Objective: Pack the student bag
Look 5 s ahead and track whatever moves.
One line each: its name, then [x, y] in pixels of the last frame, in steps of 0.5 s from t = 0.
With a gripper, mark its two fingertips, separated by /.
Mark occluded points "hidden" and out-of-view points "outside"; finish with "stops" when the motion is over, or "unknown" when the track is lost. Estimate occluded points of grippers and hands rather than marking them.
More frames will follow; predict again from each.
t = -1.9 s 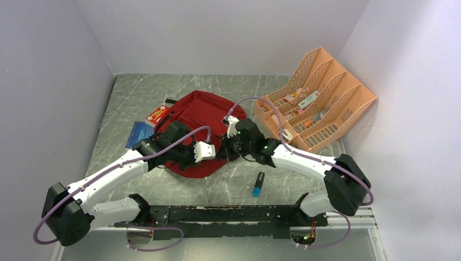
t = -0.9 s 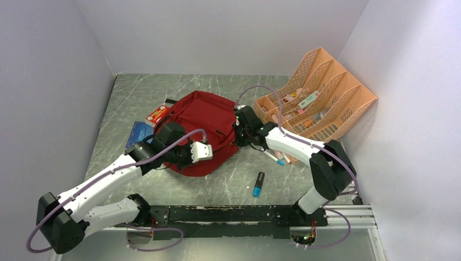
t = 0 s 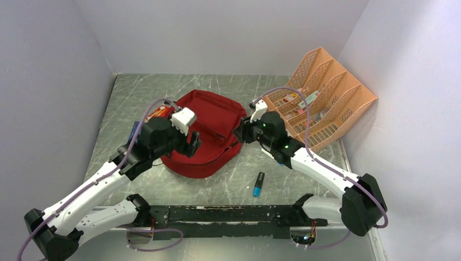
robot's left gripper: [188, 131]/[202, 142] [145, 119]/[165, 113] [142, 132]/[163, 125] [144, 133]/[164, 127] [144, 134]/[164, 128] [145, 135]/[165, 129] [146, 135]/[166, 129] [144, 142]/[164, 134] [141, 149]/[159, 137] [124, 141]/[141, 126] [123, 142]/[140, 127]
robot's right gripper: [233, 130]/[240, 128] [222, 134]/[229, 130] [205, 162]/[208, 153] [204, 163]/[205, 154] [200, 162]/[200, 155] [199, 169]/[199, 161] [199, 171]/[199, 165] [197, 167]/[197, 167] [189, 150]/[190, 147] [160, 140]/[167, 137] [163, 148]/[171, 144]

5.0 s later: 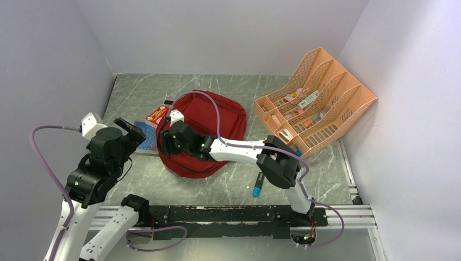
robot's left gripper: [123, 142]/[140, 128] [123, 143]/[140, 129] [123, 145]/[140, 130] [124, 146]/[141, 131] [130, 150]/[149, 136] [148, 154]/[167, 143] [156, 158]/[174, 148] [158, 158]/[176, 149] [158, 157]/[177, 149] [160, 156]/[177, 147] [171, 153]/[181, 149]
robot's right gripper: [162, 148]/[171, 144] [160, 148]/[169, 143] [160, 150]/[168, 145] [172, 145]/[172, 145] [186, 119]/[186, 119] [205, 104]/[205, 104] [207, 100]/[207, 100] [221, 95]/[224, 93] [222, 94]/[225, 93] [223, 143]/[227, 142] [232, 137]/[236, 136]

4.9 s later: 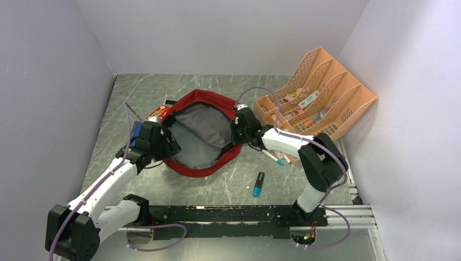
red backpack: [203, 133] [213, 135] stops
red book: [164, 118] [164, 118] [164, 118] [164, 118] [164, 118] [164, 118] [164, 118] [165, 117] [165, 115] [166, 106] [172, 88]
robot's left gripper: [168, 153]/[180, 148] [195, 157]/[196, 157] [185, 147]/[201, 144] [150, 121]/[166, 113] [139, 107]/[154, 100] [147, 116]/[161, 111] [155, 118]/[167, 112] [155, 119]/[159, 115] [155, 111]/[155, 111] [147, 99]/[147, 98] [156, 74]/[156, 74]
robot's right gripper: [232, 139]/[236, 138] [236, 119]/[241, 118] [242, 120]/[250, 120] [237, 123]/[245, 121] [218, 139]/[225, 136] [195, 135]/[202, 132] [183, 126]/[191, 123] [186, 127]/[193, 124] [190, 128]/[197, 125] [192, 118]/[201, 112] [207, 116]/[218, 108]

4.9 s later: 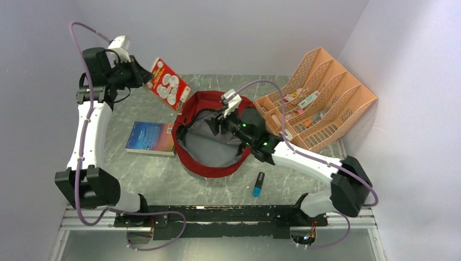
red book: [168, 85] [206, 110] [209, 131] [210, 135] [213, 136] [215, 137] [218, 139] [220, 141] [221, 145] [217, 142] [193, 123]
robot's left gripper: [152, 75]/[153, 75] [189, 96]/[190, 97] [195, 117]/[195, 118] [196, 121]/[196, 122] [196, 111]/[197, 130] [199, 107]/[200, 131] [209, 124]/[208, 139] [215, 134]/[214, 144] [215, 141]/[215, 145] [214, 141]/[214, 143] [185, 113]/[187, 114]
robot's right gripper: [205, 118]/[216, 110] [228, 122]/[245, 104] [220, 138]/[230, 114] [215, 141]/[218, 129] [219, 137]/[220, 133] [220, 139]/[221, 135] [216, 137]/[217, 134] [218, 142]/[219, 139] [223, 144]/[223, 140] [224, 149]/[226, 133] [229, 140]/[236, 127]

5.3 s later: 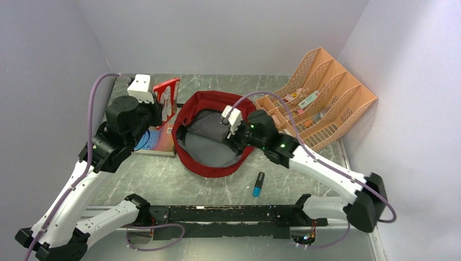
red book: [166, 102] [151, 109] [150, 114] [149, 116] [148, 118] [157, 121] [174, 124] [191, 127] [198, 122] [199, 111] [200, 110]
robot's left gripper: [159, 104]/[162, 104] [147, 111]/[150, 111] [146, 117]/[149, 117] [145, 119]/[148, 118] [144, 120]/[147, 120] [151, 122]/[154, 122] [169, 129]/[171, 128] [185, 128]/[186, 126] [200, 122]/[201, 120] [203, 108]/[204, 106] [203, 98]/[204, 97]
robot's right gripper: [222, 140]/[228, 128] [213, 143]/[218, 131] [212, 140]/[216, 127] [212, 139]/[215, 126] [214, 131]/[215, 128] [211, 120]/[211, 120] [211, 101]/[211, 101] [210, 99]/[210, 99] [209, 96]/[209, 96] [212, 98]/[212, 98] [214, 105]/[214, 105]

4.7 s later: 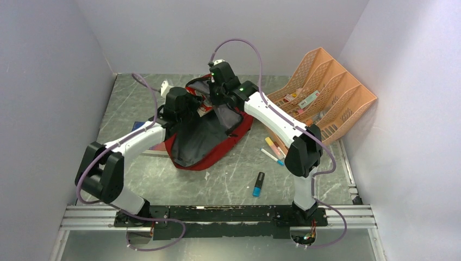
red book: [197, 106] [201, 111] [205, 116] [209, 120] [211, 123] [212, 124] hidden hidden hidden hidden hidden
robot's left gripper: [200, 99]/[201, 97] [202, 105]/[204, 104] [216, 114]/[218, 112] [221, 117]/[225, 113] [209, 124]/[221, 113] [191, 126]/[207, 118] [142, 128]/[159, 117] [123, 135]/[139, 121] [120, 138]/[137, 124] [121, 142]/[137, 129] [121, 142]/[137, 130]
robot's right gripper: [212, 100]/[212, 100] [215, 106]/[215, 106] [214, 106]/[214, 106] [216, 108]/[216, 108] [219, 107]/[219, 107] [219, 112]/[223, 111] [216, 112]/[224, 110] [179, 146]/[189, 140] [179, 161]/[184, 157] [203, 165]/[203, 165] [215, 160]/[220, 155]

